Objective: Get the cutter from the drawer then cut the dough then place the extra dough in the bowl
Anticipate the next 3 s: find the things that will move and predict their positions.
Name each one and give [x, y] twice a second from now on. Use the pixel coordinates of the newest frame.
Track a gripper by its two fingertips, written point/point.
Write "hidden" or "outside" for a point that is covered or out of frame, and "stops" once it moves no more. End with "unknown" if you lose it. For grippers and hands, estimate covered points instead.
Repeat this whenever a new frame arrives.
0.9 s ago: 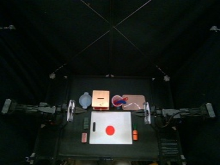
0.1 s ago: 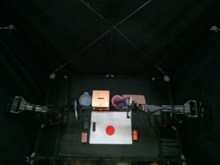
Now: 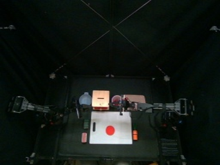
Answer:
left gripper: [90, 107]/[90, 108] [95, 107]/[95, 108] [98, 110]/[99, 111] [99, 109]/[101, 111] stops
right gripper: [108, 104]/[108, 104] [97, 99]/[97, 99] stops

